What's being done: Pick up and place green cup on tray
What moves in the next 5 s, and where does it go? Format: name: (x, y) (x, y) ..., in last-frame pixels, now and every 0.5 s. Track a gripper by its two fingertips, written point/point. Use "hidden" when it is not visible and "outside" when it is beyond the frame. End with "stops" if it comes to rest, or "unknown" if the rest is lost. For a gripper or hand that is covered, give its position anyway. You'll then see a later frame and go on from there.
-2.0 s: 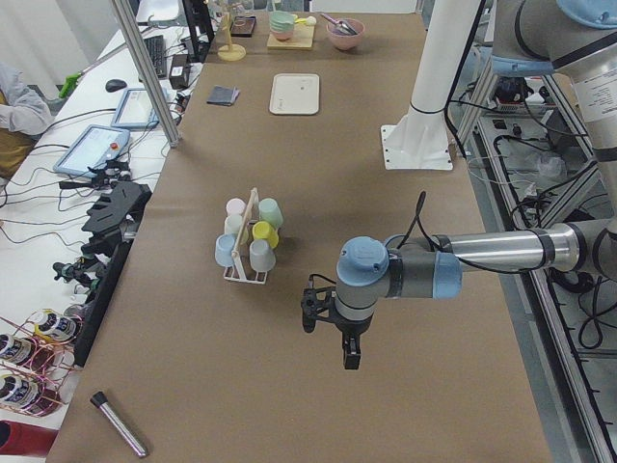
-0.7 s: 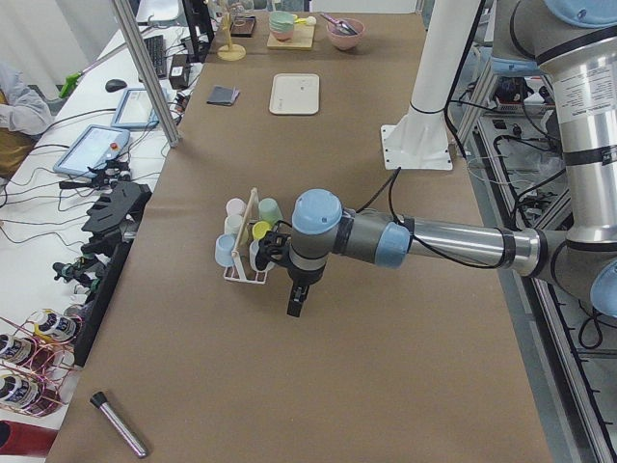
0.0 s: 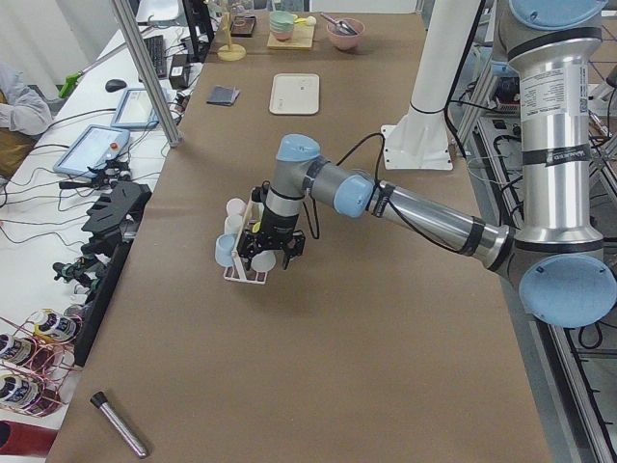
cream tray: (294, 94) (294, 94) (294, 94) (294, 94) (294, 94) (294, 94) (294, 94) (291, 91) (286, 87) (281, 85) (276, 94)
robot's left gripper: (248, 268)/(282, 268) (234, 225)/(266, 235) (246, 199)/(272, 215) (263, 187)/(283, 203) (269, 185)/(287, 198) (276, 184)/(295, 198) (278, 189)/(295, 203) (276, 199)/(292, 213) stops
robot's right gripper: (309, 0)/outside (304, 8)/outside (303, 31)/(303, 23) (299, 57)/(299, 49) (290, 70)/(291, 62) (292, 77)/(293, 69) (293, 79)/(294, 72) (294, 78)/(295, 74) (294, 76)/(294, 75) (283, 64)/(284, 63) (273, 62)/(273, 62)

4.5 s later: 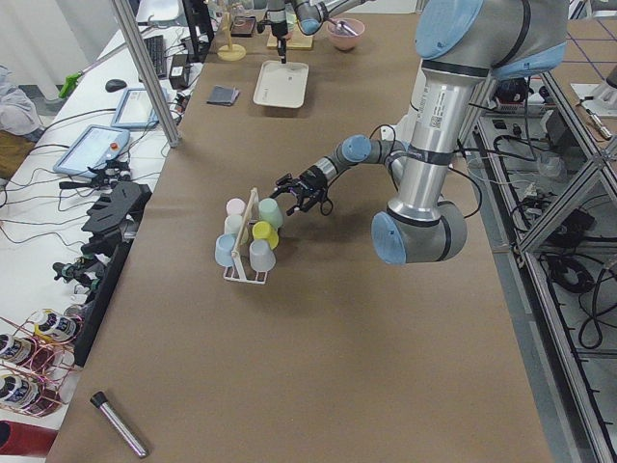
green cup: (271, 213) (271, 213) (271, 213) (271, 213) (271, 213) (272, 213) (272, 214) (273, 214) (278, 210) (283, 207) (289, 199)
cream tray: (281, 84) (276, 93) (271, 102) (274, 115) (279, 131) (284, 135) (288, 140) (292, 144) stops
robot's left gripper: (271, 199)/(287, 214) (272, 201)/(288, 216) (269, 194)/(285, 210) (268, 192)/(282, 209) (267, 195)/(281, 210) (266, 196)/(279, 212) (264, 200)/(277, 216) (263, 204)/(276, 219) (263, 205)/(274, 218) (270, 199)/(283, 211) (278, 190)/(293, 202)
robot's right gripper: (284, 65)/(285, 64) (274, 62)/(274, 62) (269, 79)/(269, 79) (274, 98)/(274, 98) (278, 109)/(278, 109) (283, 115)/(283, 115) (287, 120)/(287, 119) (287, 121)/(287, 121) (288, 121)/(288, 121) (286, 121)/(287, 117) (275, 110)/(277, 103)

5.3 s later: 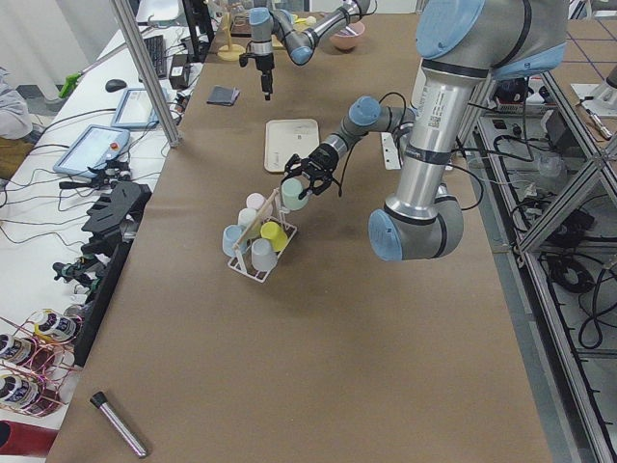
green cup: (294, 194) (306, 178) (317, 162) (304, 140) (294, 127) (291, 128) (290, 134) (288, 134) stops
robot's left gripper: (282, 186)/(299, 198) (302, 178)/(321, 188) (314, 171)/(328, 172) (305, 153)/(314, 146) (291, 141)/(299, 131) (293, 142)/(299, 131) (291, 149)/(295, 138) (289, 149)/(292, 137) (286, 144)/(289, 132) (282, 143)/(285, 133) (281, 148)/(283, 137)
robot's right gripper: (267, 102)/(270, 95) (252, 77)/(256, 72) (269, 58)/(271, 51) (289, 47)/(290, 38) (300, 31)/(299, 22) (306, 13)/(304, 3) (311, 6)/outside (312, 7)/outside stops

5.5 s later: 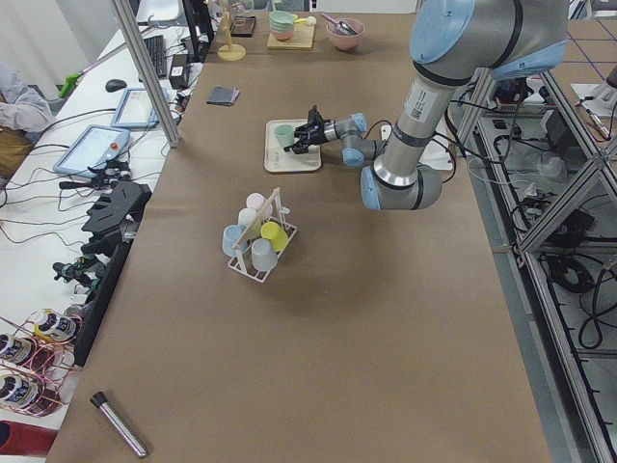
robot's left gripper: (285, 150)/(286, 139) (287, 148)/(289, 138) (289, 149)/(291, 135) (287, 142)/(290, 127) (273, 131)/(279, 117) (266, 114)/(278, 102) (243, 134)/(258, 123) (226, 202)/(242, 184) (257, 286)/(265, 255) (285, 337)/(287, 301) (294, 348)/(294, 310)

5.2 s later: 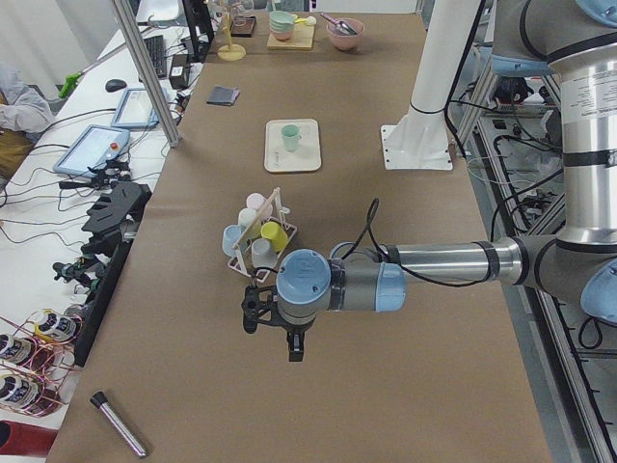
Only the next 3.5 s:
robot's left gripper: (294, 350)/(294, 312) (302, 355)/(303, 317) (304, 359)/(305, 321) (303, 354)/(304, 317) (302, 349)/(301, 313) stops

